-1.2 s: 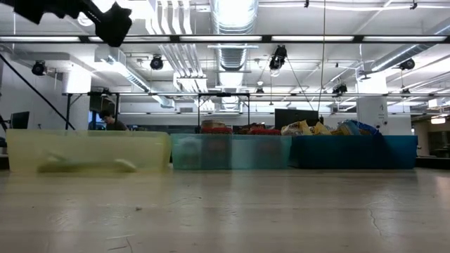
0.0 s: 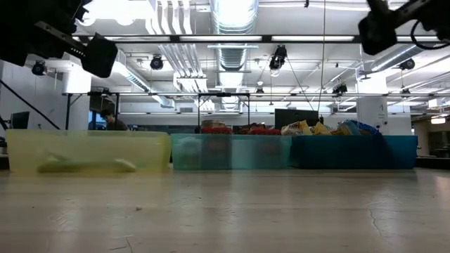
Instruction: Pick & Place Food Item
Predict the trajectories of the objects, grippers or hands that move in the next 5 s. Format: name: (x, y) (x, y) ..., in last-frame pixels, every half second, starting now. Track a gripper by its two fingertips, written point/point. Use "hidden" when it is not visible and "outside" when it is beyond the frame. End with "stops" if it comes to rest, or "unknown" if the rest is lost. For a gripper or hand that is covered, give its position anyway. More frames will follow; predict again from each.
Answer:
robot's left gripper: (113, 44)/(52, 6) (97, 49)/(32, 12) (90, 81)/(21, 53) (88, 61)/(11, 34) (109, 81)/(61, 55) (104, 98)/(56, 74) stops
robot's right gripper: outside outside/(390, 11) outside/(420, 2) outside/(421, 11) outside/(421, 9) outside/(383, 28) outside/(383, 16) stops

